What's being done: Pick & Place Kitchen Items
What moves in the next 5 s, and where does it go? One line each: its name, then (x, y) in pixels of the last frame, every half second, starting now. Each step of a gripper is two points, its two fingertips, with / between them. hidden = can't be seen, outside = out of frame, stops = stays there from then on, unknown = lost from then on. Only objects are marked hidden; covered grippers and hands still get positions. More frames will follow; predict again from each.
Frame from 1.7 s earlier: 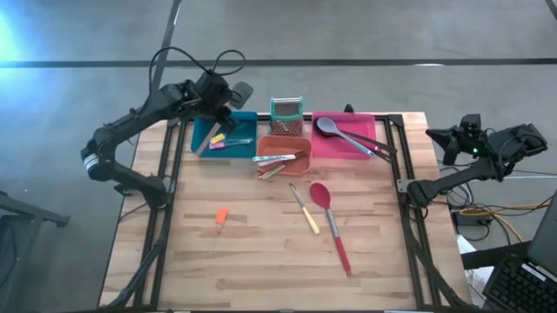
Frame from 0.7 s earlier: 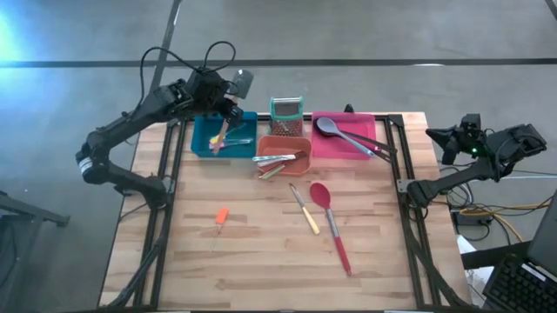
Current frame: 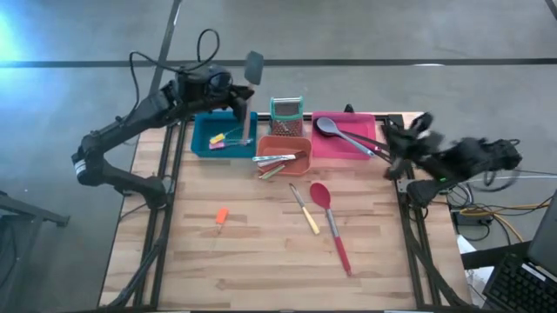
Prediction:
grey spatula with wooden handle: (251, 95) (277, 101) (288, 116) (287, 118) (287, 119) (287, 122) (287, 122) (287, 120) (324, 124) (330, 146) (310, 159)
robot's left gripper: (249, 88)/(252, 90) (280, 99)/(281, 102) (288, 113)/(287, 117) (288, 115)/(286, 119) (287, 116)/(286, 120) (287, 116)/(286, 121) (287, 116)/(286, 121) (287, 116)/(286, 121) (286, 125)/(281, 139) (271, 104)/(271, 122) (285, 131)/(283, 148)
robot's right gripper: (381, 126)/(381, 126) (351, 128)/(354, 125) (328, 143)/(334, 132) (302, 153)/(306, 139) (288, 153)/(292, 142) (288, 150)/(288, 148) (285, 154)/(287, 144) (286, 151)/(286, 148) (327, 148)/(328, 145) (356, 167)/(357, 164) (339, 177)/(339, 174)

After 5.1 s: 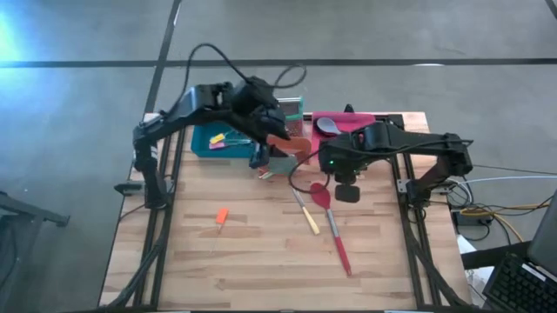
grey spatula with wooden handle: (306, 162) (299, 161) (291, 160) (288, 158) (286, 155) (279, 129) (261, 112) (238, 113) (229, 118) (230, 124) (227, 131)
robot's left gripper: (288, 138)/(285, 154) (296, 145)/(294, 161) (291, 152)/(290, 167) (291, 156)/(291, 162) (290, 156)/(289, 160) (272, 128)/(273, 132) (260, 109)/(261, 113) (235, 112)/(237, 115) (226, 118)/(228, 121) (228, 124)/(229, 127) (223, 131)/(224, 134)
robot's right gripper: (337, 177)/(337, 175) (327, 174)/(327, 171) (322, 171)/(322, 168) (320, 170)/(321, 167) (321, 170)/(322, 164) (348, 153)/(354, 139) (376, 143)/(385, 133) (373, 147)/(382, 139) (369, 145)/(379, 138) (364, 146)/(375, 140) (364, 146)/(375, 140)

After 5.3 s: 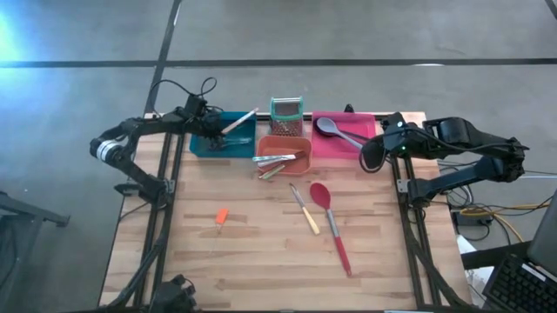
red serving spoon: (332, 224) (332, 224) (332, 224) (332, 224) (332, 224) (331, 224) (331, 221) (339, 203) (347, 184) (362, 147) (367, 125)
robot's left gripper: (221, 129)/(224, 133) (218, 117)/(225, 126) (224, 96)/(232, 108) (227, 106)/(237, 120) (234, 109)/(242, 127) (234, 109)/(242, 127) (234, 114)/(242, 132) (236, 115)/(243, 133) (242, 118)/(249, 136) stops
robot's right gripper: (364, 146)/(375, 140) (364, 146)/(375, 140) (354, 149)/(364, 143) (332, 185)/(341, 177) (330, 210)/(340, 205) (323, 227)/(333, 222) (321, 235)/(331, 232) (329, 232)/(331, 231) (333, 197)/(335, 197) (361, 152)/(362, 151) (366, 128)/(367, 128)

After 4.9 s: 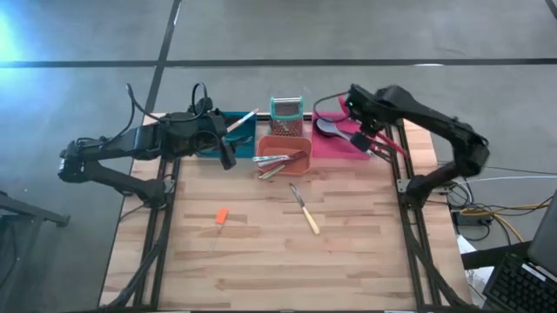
red serving spoon: (369, 125) (360, 123) (353, 131) (349, 136) stops
robot's right gripper: (368, 131)/(369, 130) (360, 127)/(360, 126) (352, 131)/(352, 130) (348, 137)/(349, 136) (349, 136)/(353, 129) (340, 142)/(347, 136) (318, 179)/(325, 174) (319, 207)/(324, 203) (317, 221)/(320, 218) (309, 227)/(314, 223) (310, 233)/(316, 229)

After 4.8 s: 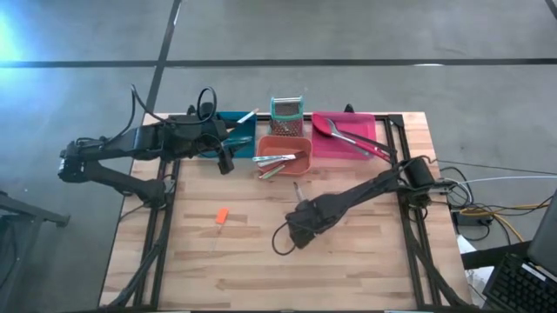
knife with cream handle: (306, 209) (303, 193) (300, 178) (298, 166) (298, 156) (297, 147) (297, 143) (297, 143) (295, 146) (273, 152) (266, 153)
robot's left gripper: (242, 123)/(249, 141) (242, 123)/(249, 141) (242, 124)/(248, 141) (270, 135)/(273, 153) (293, 150)/(290, 167) (301, 152)/(297, 167) (304, 156)/(301, 167) (303, 160)/(302, 164) (301, 159)/(300, 163) (281, 156)/(281, 159) (254, 147)/(255, 150)
robot's right gripper: (308, 235)/(314, 230) (311, 232)/(314, 230) (311, 231)/(314, 229) (301, 182)/(302, 180) (299, 176)/(300, 174) (298, 175)/(299, 172) (297, 175)/(299, 172) (297, 175)/(299, 172) (307, 175)/(314, 164) (338, 173)/(347, 164) (344, 173)/(354, 165)

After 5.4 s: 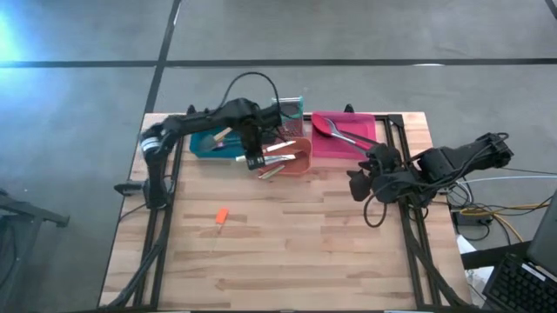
knife with cream handle: (265, 151) (272, 155) (278, 158) (282, 163) stops
robot's left gripper: (254, 153)/(254, 157) (261, 156)/(262, 159) (261, 157)/(262, 163) (256, 149)/(258, 156) (227, 153)/(231, 160) (210, 189)/(214, 195) (217, 206)/(221, 212) (218, 214)/(222, 220) (223, 215)/(225, 222) (219, 211)/(224, 223) (216, 217)/(216, 218)

